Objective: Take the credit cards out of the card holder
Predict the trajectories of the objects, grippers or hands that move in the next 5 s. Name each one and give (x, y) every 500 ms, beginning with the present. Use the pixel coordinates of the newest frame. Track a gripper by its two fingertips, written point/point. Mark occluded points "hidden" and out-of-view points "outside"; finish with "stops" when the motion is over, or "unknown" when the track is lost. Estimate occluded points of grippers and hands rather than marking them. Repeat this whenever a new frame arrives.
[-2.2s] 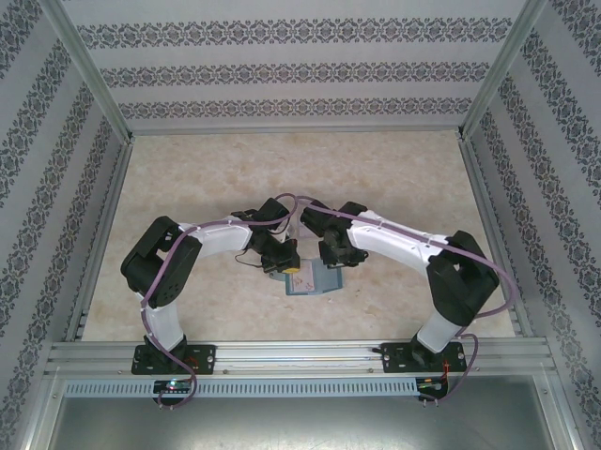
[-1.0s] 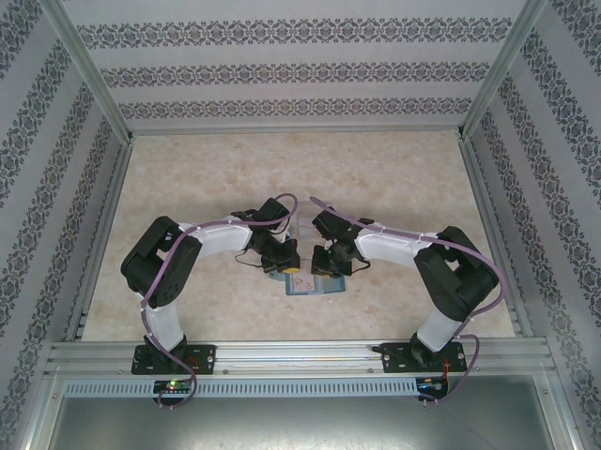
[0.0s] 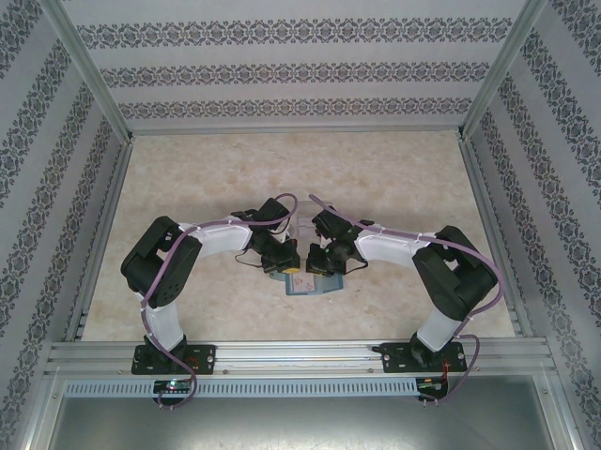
pale pink credit card: (303, 276) (305, 276) (309, 276) (309, 276) (309, 276) (309, 276) (310, 276) (318, 275) (325, 275) stops
robot's right gripper: (307, 273)/(309, 274) (305, 273)/(312, 275) (308, 272)/(316, 274) (310, 271)/(317, 273) (309, 273)/(316, 275) (310, 272)/(315, 274) (311, 271)/(312, 271) (320, 269)/(321, 269) (326, 269)/(328, 269) stops

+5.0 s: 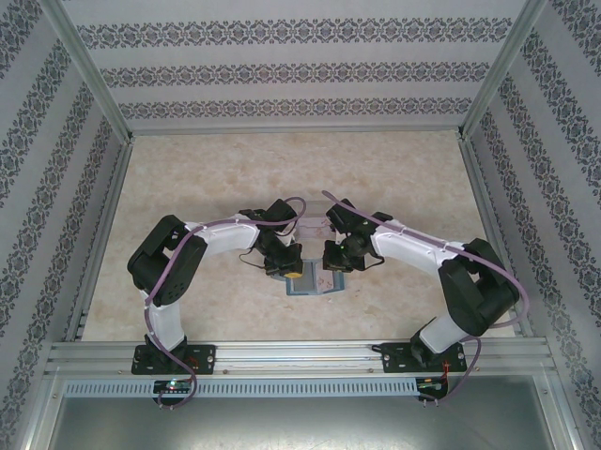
pale pink credit card: (325, 275) (324, 274) (324, 270) (327, 257) (329, 244) (324, 234) (319, 224) (316, 220) stops
robot's left gripper: (303, 276)/(303, 276) (302, 275)/(302, 275) (301, 270)/(301, 270) (291, 272)/(291, 272) (282, 273)/(282, 273) (276, 273)/(276, 273) (274, 271)/(274, 271) (274, 270)/(274, 270) (273, 270)/(273, 270) (274, 265)/(275, 265) (279, 261)/(279, 261)
robot's right gripper: (324, 270)/(329, 270) (324, 273)/(328, 273) (326, 272)/(327, 272) (325, 250)/(325, 250) (323, 240)/(323, 240) (317, 224)/(317, 224) (312, 217)/(312, 217) (311, 220)/(311, 220) (312, 220)/(311, 216) (311, 212)/(312, 208) (313, 214)/(315, 213)

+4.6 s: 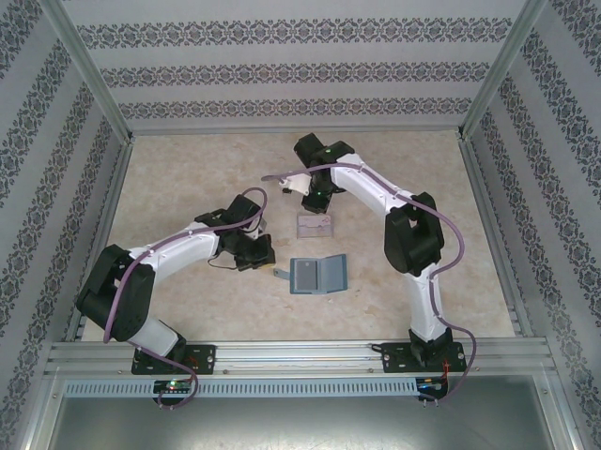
robot's left gripper: (276, 263)/(276, 263) (281, 260)/(281, 260) (289, 261)/(289, 261) (297, 267)/(297, 267) (295, 271)/(295, 271) stops
robot's right gripper: (310, 209)/(311, 207) (314, 216)/(316, 216) (314, 242)/(315, 242) (309, 260)/(312, 261) (304, 273)/(309, 274) (303, 275)/(310, 276) (304, 277)/(315, 278) (299, 277)/(317, 279) (299, 278)/(318, 279) (304, 278)/(318, 279) (310, 275)/(322, 276)

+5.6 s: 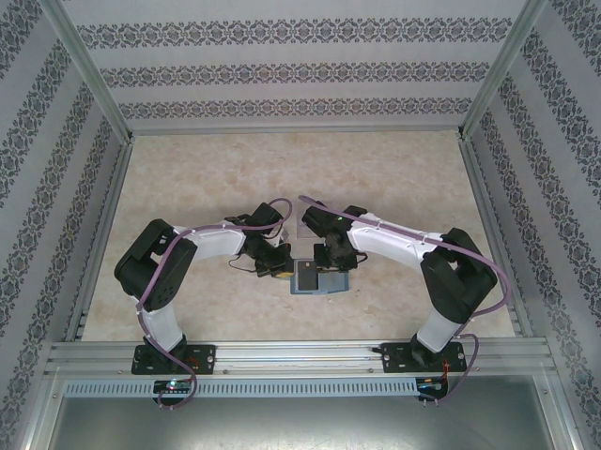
robot's right gripper: (322, 273)/(331, 273) (335, 276)/(337, 276) (342, 279)/(351, 278) (332, 268)/(340, 268) (312, 270)/(318, 272) (309, 272)/(315, 273) (310, 272)/(315, 274) (314, 273)/(320, 274) (315, 269)/(321, 270) (316, 273)/(323, 275) (314, 274)/(320, 276)

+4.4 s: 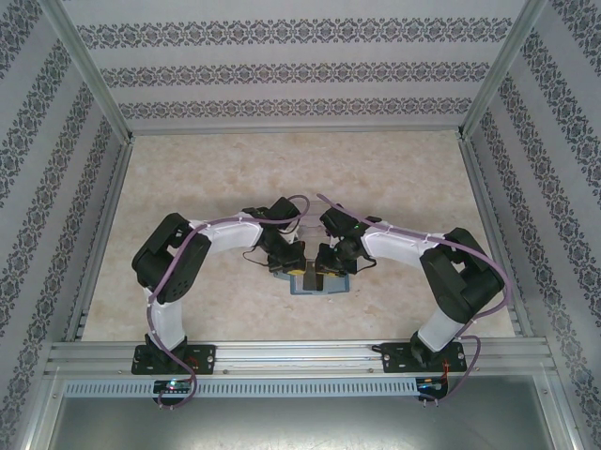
black credit card: (313, 276) (313, 276) (313, 276) (320, 275) (326, 274) (327, 274) (325, 274) (322, 274) (325, 266) (328, 259) (323, 237)
robot's left gripper: (306, 273)/(306, 273) (306, 273)/(306, 273) (305, 273)/(305, 273) (306, 273)/(306, 273) (306, 273)/(306, 273) (306, 273)/(306, 273) (306, 273)/(306, 273) (306, 273)/(306, 273) (304, 267)/(304, 267) (298, 271)/(298, 271) (284, 273)/(284, 273)
robot's right gripper: (316, 273)/(323, 275) (315, 274)/(320, 276) (316, 274)/(318, 274) (327, 271)/(328, 271) (330, 268)/(331, 268) (329, 268)/(330, 267) (320, 272)/(324, 272) (319, 270)/(321, 271) (326, 265)/(326, 265) (327, 261)/(327, 261) (318, 233)/(318, 233)

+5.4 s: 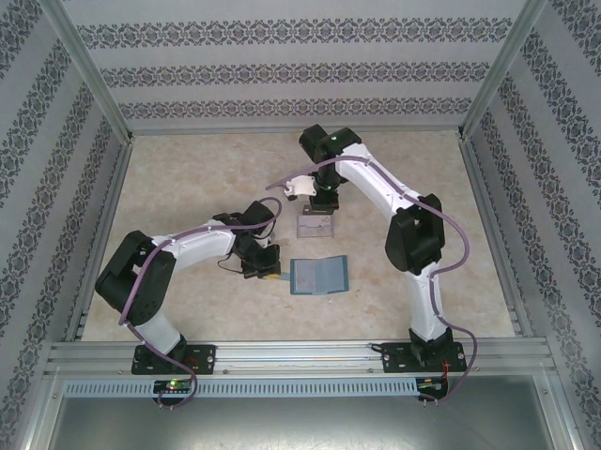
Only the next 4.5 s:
robot's left gripper: (280, 275)/(280, 275) (278, 276)/(278, 276) (278, 277)/(278, 277) (278, 277)/(278, 277) (278, 276)/(278, 276) (279, 275)/(279, 275) (279, 275)/(279, 275) (280, 275)/(280, 275) (292, 269)/(292, 269) (296, 273)/(296, 273)
robot's right gripper: (314, 210)/(314, 210) (309, 204)/(309, 204) (311, 213)/(311, 213) (312, 210)/(312, 205) (314, 199)/(314, 193) (314, 201)/(314, 194) (313, 203)/(313, 196) (311, 196)/(312, 189) (306, 202)/(308, 201) (307, 243)/(307, 243)

